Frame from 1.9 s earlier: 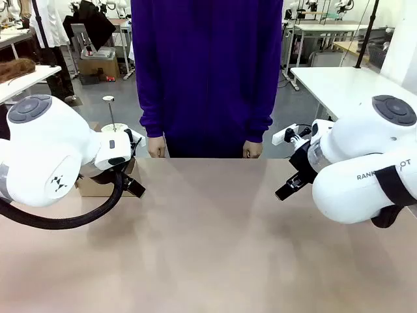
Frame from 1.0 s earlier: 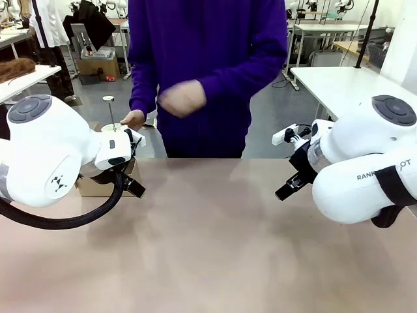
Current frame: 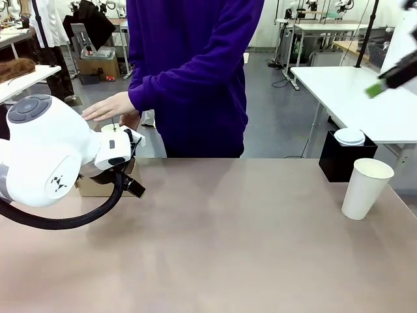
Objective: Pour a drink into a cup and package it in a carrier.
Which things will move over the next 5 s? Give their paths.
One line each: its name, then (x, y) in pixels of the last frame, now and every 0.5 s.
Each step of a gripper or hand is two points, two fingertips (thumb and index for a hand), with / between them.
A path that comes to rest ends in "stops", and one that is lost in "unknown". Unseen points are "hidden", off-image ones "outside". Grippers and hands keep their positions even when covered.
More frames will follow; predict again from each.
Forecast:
glass French press: (119, 146) (119, 146) (119, 146) (119, 146) (121, 146) (143, 128) (158, 111) (159, 114) (162, 116) (174, 110) (191, 105)
white paper cup: (366, 189) (366, 189) (366, 189) (366, 189) (366, 189) (366, 189) (366, 189) (364, 189) (362, 190) (352, 183) (332, 164)
hand on the left: (121, 125)/(129, 134) (122, 125)/(129, 135) (123, 126)/(129, 135) (123, 126)/(129, 135) outside outside outside outside (157, 85)/(150, 99) (169, 80)/(162, 94) (184, 78)/(179, 90)
hand on the right: (95, 119)/(82, 115) (99, 125)/(86, 120) (102, 128)/(91, 122) (105, 129)/(97, 122) (107, 130)/(99, 124) (137, 107)/(125, 102) (159, 85)/(145, 81) (162, 87)/(149, 84) (165, 89)/(154, 86) (178, 82)/(170, 80) (196, 73)/(193, 74)
robot's right gripper: (377, 83)/(363, 94) outside outside outside outside (406, 174)/(411, 190) (385, 179)/(387, 194) (375, 176)/(374, 190) (355, 182)/(355, 196) (348, 183)/(348, 196) (344, 177)/(343, 188)

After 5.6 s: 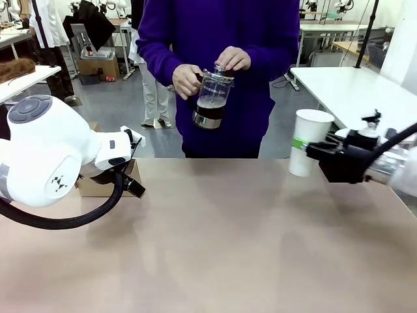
glass French press: (212, 98) (224, 94) (230, 96) (235, 101) (242, 107) (245, 110) (246, 109) (246, 109) (247, 109) (245, 112) (230, 121)
white paper cup: (308, 143) (269, 137) (265, 145) stops
hand on the left: (203, 74)/(199, 85) (218, 72)/(214, 81) (226, 72)/(220, 82) (234, 78)/(229, 86) (246, 83)/(241, 91) (253, 83)/(251, 92) (258, 81)/(255, 91) (262, 79)/(259, 90) (262, 80)/(258, 90) (251, 85)/(249, 95) (225, 97)/(223, 107)
hand on the right: (216, 63)/(221, 67) (227, 59)/(234, 61) (233, 60)/(243, 63) (239, 65)/(251, 70) (247, 73)/(262, 81) (250, 79)/(267, 90) (254, 80)/(269, 91) (257, 82)/(271, 92) (257, 82)/(271, 92) (250, 80)/(265, 92) (224, 85)/(237, 93)
robot's right gripper: (302, 135)/(293, 141) (263, 130)/(252, 135) (264, 139)/(253, 144) stops

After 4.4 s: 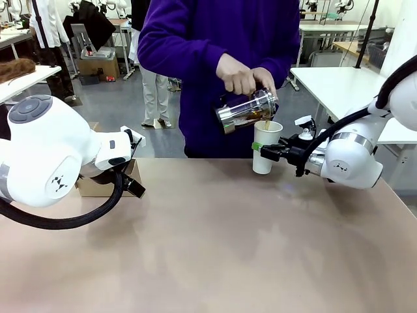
glass French press: (246, 111) (242, 119) (184, 131) (126, 143) (116, 147) stops
white plastic lid: hidden hidden hidden hidden hidden hidden hidden hidden (328, 111) (268, 127) (268, 129)
hand on the left: (255, 82)/(253, 92) (235, 95)/(233, 105) (183, 107)/(184, 116) (131, 118)/(136, 128) (115, 122)/(124, 132) (170, 156)/(166, 161) (193, 151)/(193, 156) (224, 150)/(225, 163) (247, 147)/(247, 170) (255, 138)/(255, 173) (255, 140)/(257, 175)
hand on the right: (253, 80)/(268, 92) (235, 81)/(250, 90) (181, 99)/(184, 104) (126, 117)/(119, 117) (177, 117)/(181, 125) outside (336, 123)/(346, 125) (339, 111)/(359, 112) (318, 108)/(339, 110) (263, 119)/(266, 129) (252, 125)/(265, 136)

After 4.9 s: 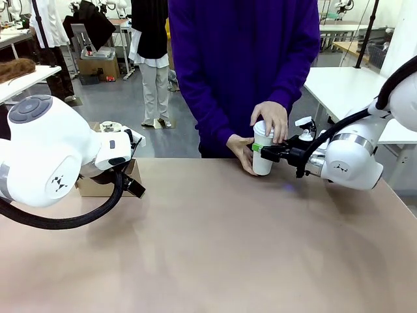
glass French press: (116, 147) (116, 147) (116, 147) (116, 147) (116, 147) (116, 147) (116, 147) (116, 147) (130, 141) (214, 123) (286, 108)
white paper cup: (266, 148) (266, 149) (266, 149) (266, 149) (266, 149) (266, 149) (266, 149) (266, 149) (275, 121) (281, 87) (281, 87)
white plastic lid: (268, 128) (268, 130) (269, 130) (269, 130) (268, 129) (268, 128) (268, 128) (268, 128) (279, 97) (284, 54) (285, 53)
hand on the left: (255, 140)/(257, 175) (256, 140)/(257, 175) (256, 140)/(257, 175) (255, 141)/(256, 175) (236, 137)/(241, 158) (185, 144)/(190, 152) (154, 153)/(159, 156) (109, 119)/(120, 130) (130, 115)/(135, 123) (204, 101)/(203, 115) outside
hand on the right: (251, 125)/(267, 135) (253, 129)/(259, 138) (253, 130)/(263, 140) (252, 131)/(257, 139) (268, 116)/(274, 124) outside outside (253, 140)/(256, 146) (257, 143)/(257, 148) (261, 132)/(258, 137) outside
robot's right gripper: (264, 140)/(253, 146) (264, 140)/(253, 146) (265, 141)/(254, 146) (265, 140)/(254, 146) (264, 140)/(253, 145) (264, 140)/(253, 145) (264, 140)/(253, 145) (264, 140)/(253, 146) (272, 114)/(261, 120) (276, 75)/(264, 81) (276, 74)/(265, 80)

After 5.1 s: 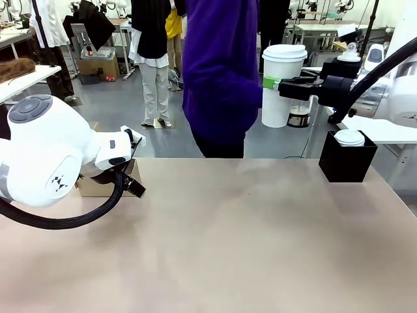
cardboard cup carrier: (106, 171) (106, 171) (106, 171) (106, 171) (106, 171) (106, 171) (106, 171) (106, 171) (107, 172) (109, 169) (130, 161)
white lidded paper cup: hidden hidden (87, 164) (87, 164) (87, 164) (87, 164) (87, 164) (87, 164) (87, 166) (89, 163) (109, 154)
hand on the left: outside outside (329, 57)/(329, 67) outside outside outside outside outside outside outside (257, 91)/(254, 95)
robot's left gripper: (142, 195)/(120, 181) (142, 195)/(120, 181) (139, 189)/(116, 175) (121, 148)/(90, 139) (102, 121)/(69, 118) (108, 128)/(78, 127) (100, 135)/(93, 134) (98, 134)/(95, 134) (99, 136)/(99, 136) (98, 134)/(98, 134) (114, 115)/(114, 115)

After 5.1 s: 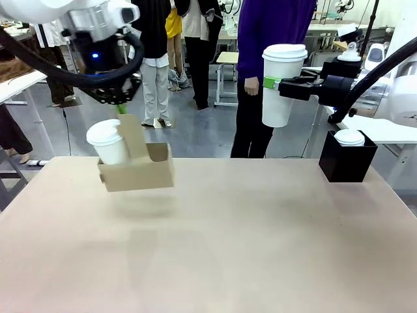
white paper cup: (281, 87) (281, 87) (281, 87) (281, 89) (281, 92) (281, 95) (276, 130) (275, 133) (263, 138) (243, 155) (234, 168)
white plastic lid: (285, 53) (285, 53) (285, 53) (285, 56) (284, 58) (284, 61) (278, 100) (277, 103) (265, 108) (244, 126) (234, 139)
cardboard cup carrier: (136, 160) (186, 185) (204, 207) (205, 209) (206, 211) stops
white lidded paper cup: (113, 152) (167, 175) (186, 198) (187, 200) (187, 203) stops
hand on the left: (257, 91)/(254, 95) (225, 91)/(222, 95) outside outside outside (185, 108)/(184, 112) (164, 125)/(162, 129) (170, 134)/(167, 138) (186, 138)/(184, 142) (177, 155)/(173, 159) (165, 159)/(161, 164)
hand on the right: outside outside (257, 91)/(259, 97) (256, 99)/(257, 104) (255, 106)/(255, 111) (255, 113)/(253, 118) (237, 116)/(236, 121) (246, 120)/(243, 125) outside outside (251, 146)/(254, 151)
robot's left gripper: (124, 115)/(124, 115) (183, 135)/(182, 135) (207, 164)/(207, 164) (210, 173)/(209, 173) (220, 172)/(204, 171) (222, 162)/(202, 161) (189, 147)/(155, 144) (163, 151)/(131, 145) (150, 155)/(122, 150) (125, 173)/(112, 158) (112, 185)/(104, 170)
robot's right gripper: (275, 74)/(264, 81) (275, 74)/(264, 81) (275, 74)/(264, 81) (275, 74)/(264, 81) (275, 74)/(264, 81) (274, 85)/(265, 92) (264, 120)/(268, 129) (263, 123)/(268, 132) (250, 127)/(257, 138) (228, 142)/(239, 156) (218, 156)/(230, 170)

